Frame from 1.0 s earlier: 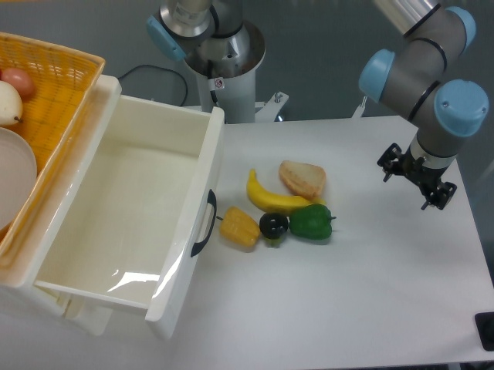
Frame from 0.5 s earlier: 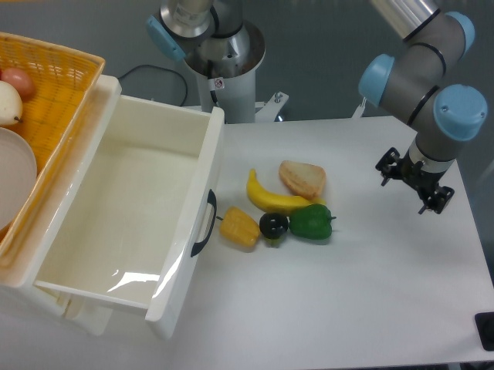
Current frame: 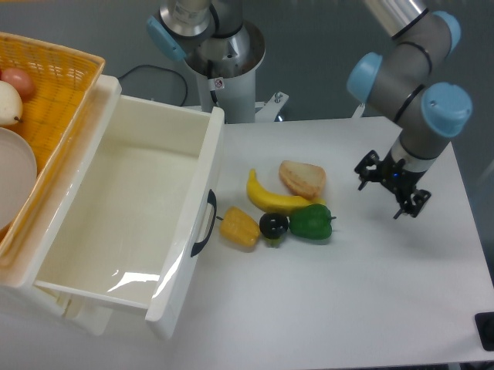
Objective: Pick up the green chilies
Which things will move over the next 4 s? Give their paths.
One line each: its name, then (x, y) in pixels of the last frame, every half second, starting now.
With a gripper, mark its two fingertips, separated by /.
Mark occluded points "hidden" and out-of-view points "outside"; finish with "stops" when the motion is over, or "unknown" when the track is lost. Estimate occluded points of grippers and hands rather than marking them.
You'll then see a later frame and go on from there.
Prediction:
green bell pepper: (311, 222) (311, 222) (311, 222) (311, 222) (311, 222) (310, 224) (313, 225) (344, 226) (375, 227)
gripper: (396, 214)/(363, 188) (373, 231)/(345, 200) (349, 234)/(333, 198) (331, 236)/(318, 200) (325, 235)/(313, 200) (323, 242)/(311, 207) (325, 235)/(317, 212) (359, 233)/(346, 214) (389, 231)/(374, 215)

